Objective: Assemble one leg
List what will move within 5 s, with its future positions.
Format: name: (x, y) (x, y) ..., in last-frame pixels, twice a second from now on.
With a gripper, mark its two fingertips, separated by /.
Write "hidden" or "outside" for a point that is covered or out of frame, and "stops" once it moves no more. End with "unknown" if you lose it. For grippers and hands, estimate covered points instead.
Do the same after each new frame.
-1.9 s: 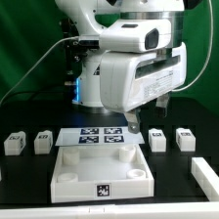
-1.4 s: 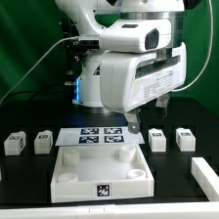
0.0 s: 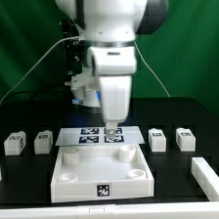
white square tabletop: (102, 172) (102, 172) (102, 172) (102, 173) (102, 173) (112, 176) (137, 181) (156, 185) stops
robot gripper: (111, 138)/(113, 124) (102, 147)/(104, 132) (94, 156)/(96, 141) (89, 160)/(91, 149) (90, 157)/(90, 154) (99, 159)/(99, 155) (121, 164)/(120, 160) (139, 170)/(138, 166) (139, 173)/(137, 162) (139, 176)/(136, 159) (140, 174)/(137, 156)

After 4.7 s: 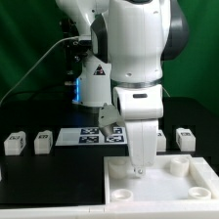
robot gripper: (139, 177)/(136, 158) (140, 172)/(137, 154) (154, 144)/(168, 129) (174, 136)/(202, 129) (179, 135)/(211, 132) (175, 135)/(209, 134) (172, 137)/(205, 136) (171, 142)/(203, 141) (175, 143)/(198, 142) (178, 143)/(195, 142) (178, 143)/(195, 142)

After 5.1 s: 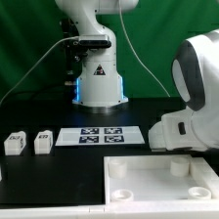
white table leg with tags: (185, 139) (191, 138) (193, 113) (191, 109) (189, 105) (198, 113) (210, 123) (204, 132) (202, 141) (201, 153) (201, 161)
robot gripper: (178, 143)/(195, 142) (183, 138)/(200, 137) (189, 110)/(207, 107) (185, 100)/(204, 96) (181, 90)/(200, 85) (189, 94)/(208, 89) (201, 102)/(217, 97) (193, 112)/(216, 106) (190, 119)/(215, 114) (190, 131)/(214, 125) (191, 139)/(215, 133)

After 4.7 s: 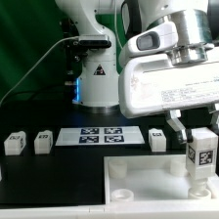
white table leg with tags: (201, 159) (202, 162) (204, 165) (204, 167) (202, 170) (201, 172) (200, 171) stops
robot gripper: (189, 137)/(214, 131) (192, 141)/(216, 134) (194, 144)/(217, 137) (194, 147)/(217, 140) (192, 150)/(216, 143) (190, 152)/(214, 146) (182, 156)/(217, 147) (177, 159)/(217, 147) (176, 156)/(217, 144) (174, 144)/(217, 133) (176, 144)/(217, 133)

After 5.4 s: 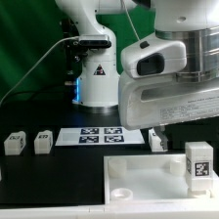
white table leg with tags: (199, 170) (200, 170) (200, 170) (200, 171) (198, 171) (201, 172) (206, 173) (200, 172) (200, 172) stops
robot gripper: (169, 149)/(217, 139) (176, 152)/(217, 144) (183, 156)/(217, 150) (187, 159)/(215, 154) (185, 157)/(211, 160) (191, 157)/(211, 167) (203, 159)/(215, 173) (190, 154)/(217, 176) (178, 158)/(217, 174) (176, 160)/(217, 172) (182, 161)/(213, 170)

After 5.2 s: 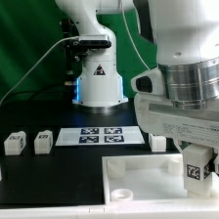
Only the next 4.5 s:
robot gripper: (185, 161)/(211, 169) (190, 161)/(212, 177) (199, 159)/(210, 181) (193, 158)/(217, 179) (186, 161)/(217, 174) (186, 162)/(217, 173) (187, 162)/(216, 172) (189, 161)/(217, 174) (191, 159)/(217, 178) (188, 161)/(217, 174)

